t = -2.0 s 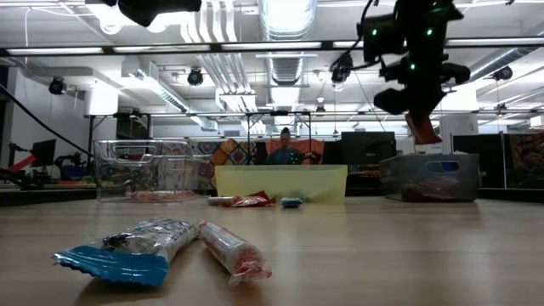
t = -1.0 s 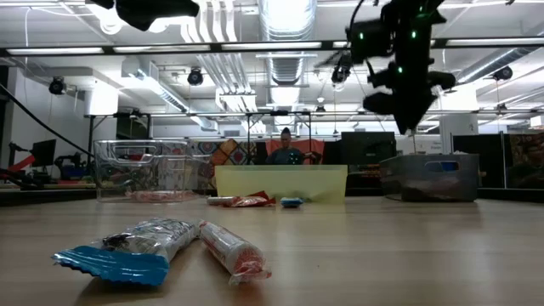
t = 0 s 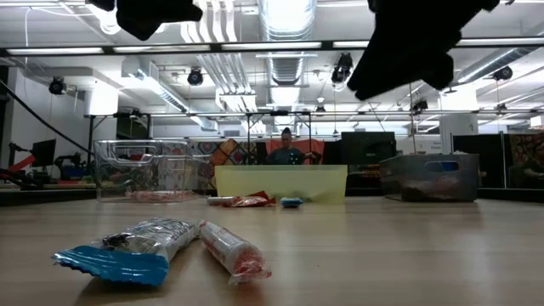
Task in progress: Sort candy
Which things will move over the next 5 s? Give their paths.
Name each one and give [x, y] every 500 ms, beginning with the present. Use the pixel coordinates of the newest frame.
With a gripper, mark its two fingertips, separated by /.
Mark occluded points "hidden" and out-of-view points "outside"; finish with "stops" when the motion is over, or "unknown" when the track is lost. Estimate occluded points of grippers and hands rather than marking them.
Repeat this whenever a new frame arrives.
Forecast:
white and blue Hershey's bar: [292, 202] [292, 202] [300, 203] [320, 204] [340, 205] [340, 205] [340, 205] [337, 202] [328, 186] [297, 124] [265, 62]
robot's left gripper: [198, 14]/[192, 3] outside [205, 12]/[201, 6] [203, 16]/[200, 10] [203, 14]/[200, 8] [204, 13]/[201, 7] [204, 14]/[201, 8] [204, 14]/[200, 8] [204, 14]/[201, 8] [200, 10]/outside [211, 20]/outside
robot's right gripper: [353, 87]/[359, 94] [315, 155]/[327, 158] [299, 192]/[311, 193] [333, 187]/[342, 185] [347, 164]/[352, 164] [332, 189]/[339, 189] [312, 169]/[319, 168] [331, 200]/[343, 195] [340, 215]/[345, 212] [314, 176]/[314, 176] [262, 45]/[262, 48]

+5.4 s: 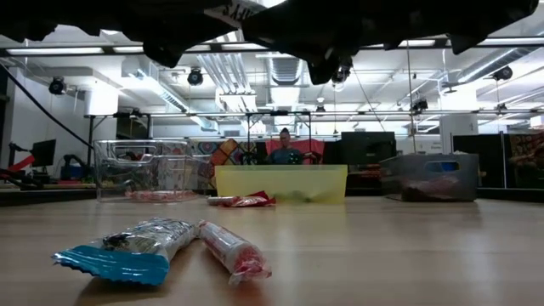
white and blue Hershey's bar: [241, 12] [244, 23] [246, 26] [238, 12] [237, 11] [239, 12] [259, 48] [282, 91] [292, 131] [302, 171] [308, 196]
robot's left gripper: [236, 22]/outside [237, 11]/[236, 10] [233, 9]/[233, 8] outside outside outside [225, 8]/[224, 1] [197, 37]/[197, 25] [198, 57]/[198, 41] [203, 59]/[203, 42] [198, 54]/[194, 33]
robot's right gripper: [247, 31]/[247, 33] [245, 34]/[246, 39] [250, 16]/[254, 41] [256, 7]/[261, 31] [256, 11]/[260, 30] [255, 14]/[256, 19] [257, 14]/[257, 15] [298, 100]/[298, 101] [309, 151]/[310, 152] [306, 148]/[314, 151] [295, 103]/[303, 117]

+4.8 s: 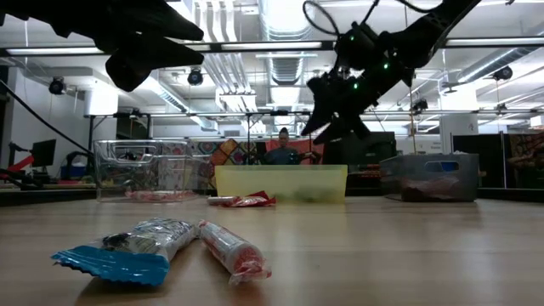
Smarties candy roll: [223, 201] [223, 201] [223, 201] [223, 201] [223, 201] [223, 201] [224, 201] [224, 201] [216, 201] [230, 207] [233, 207]
red candy packet: [251, 200] [251, 200] [251, 200] [251, 200] [251, 200] [251, 200] [252, 200] [252, 200] [242, 201] stops
robot's left gripper: [201, 57]/[201, 39] [191, 63]/[186, 42] [191, 69]/[182, 59] [211, 106]/[207, 108] [227, 154]/[224, 162] [235, 181]/[232, 191] [225, 193]/[221, 203] [225, 202]/[222, 208] [223, 198]/[222, 199] [229, 120]/[229, 120] [217, 96]/[217, 96]
robot's right gripper: [304, 136]/[314, 142] [305, 51]/[307, 73] [334, 101]/[338, 114] stops

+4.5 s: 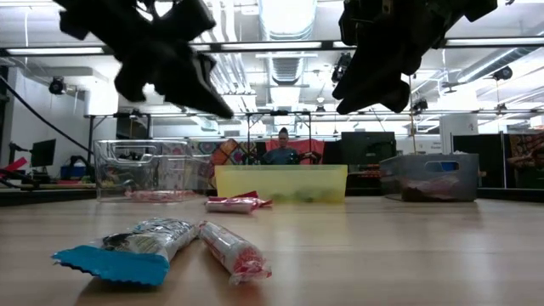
Smarties candy roll: [230, 207] [233, 207] [235, 207] [223, 198] [190, 175] [156, 152] [133, 149] [120, 194] stops
robot's left gripper: [229, 120]/[229, 120] [217, 96]/[217, 96] [240, 189]/[233, 197] [234, 207]/[232, 209] [220, 128]/[220, 129] [156, 118]/[156, 118] [141, 138]/[143, 138] [136, 138]/[142, 140] [155, 116]/[159, 115] [175, 80]/[175, 75] [187, 95]/[186, 94]
robot's right gripper: [337, 98]/[340, 110] [337, 98]/[339, 110] [333, 94]/[336, 106] [333, 94]/[336, 106] [333, 94]/[335, 106] [332, 93]/[335, 105] [332, 93]/[335, 105] [331, 92]/[334, 105] [324, 95]/[330, 106] [312, 139]/[322, 150] [268, 172]/[281, 182]

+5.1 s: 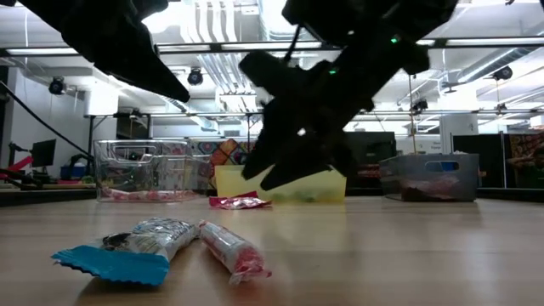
red candy packet: [240, 201] [240, 201] [240, 201] [235, 201] [221, 202] [220, 206] [222, 206] [227, 206] [228, 206] [224, 204] [234, 192]
robot's left gripper: [187, 98]/[186, 96] [155, 93]/[152, 89] [141, 85]/[136, 80] [150, 80]/[148, 77] [153, 89]/[151, 87] [152, 142]/[149, 145] [185, 201]/[185, 201] [191, 219]/[191, 219] [192, 220]/[192, 220] [192, 221]/[192, 221] [181, 201]/[181, 201]
robot's right gripper: [254, 174]/[268, 183] [219, 179]/[234, 186] [222, 173]/[244, 181] [237, 206]/[258, 206] [239, 215]/[243, 215] [233, 185]/[233, 185] [249, 174]/[250, 174] [248, 183]/[266, 191] [230, 203]/[252, 211] [226, 201]/[236, 205] [229, 197]/[231, 198]

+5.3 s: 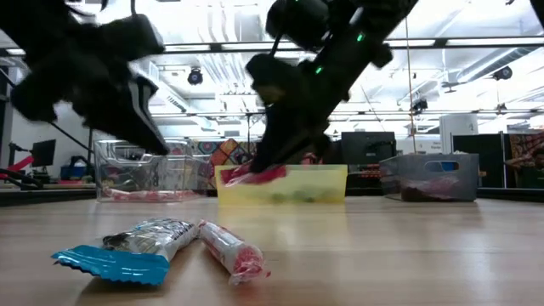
red candy packet: [252, 175] [345, 152] [418, 140] [412, 163] [413, 177] [416, 184] stops
robot's left gripper: [166, 155]/[166, 155] [164, 100]/[164, 100] [177, 84]/[177, 84] [177, 84]/[177, 84] [177, 84]/[177, 84] [170, 86]/[170, 86] [146, 69]/[146, 69] [147, 89]/[144, 88] [113, 59]/[109, 57] outside [36, 17]/[28, 13]
robot's right gripper: [254, 171]/[255, 172] [358, 111]/[359, 112] [420, 139]/[421, 138] [404, 158]/[406, 158] [401, 163]/[407, 161] [388, 143]/[400, 142] [364, 99]/[373, 104] [342, 51]/[351, 71] [255, 57]/[277, 86] [223, 160]/[260, 174] [233, 241]/[272, 240]

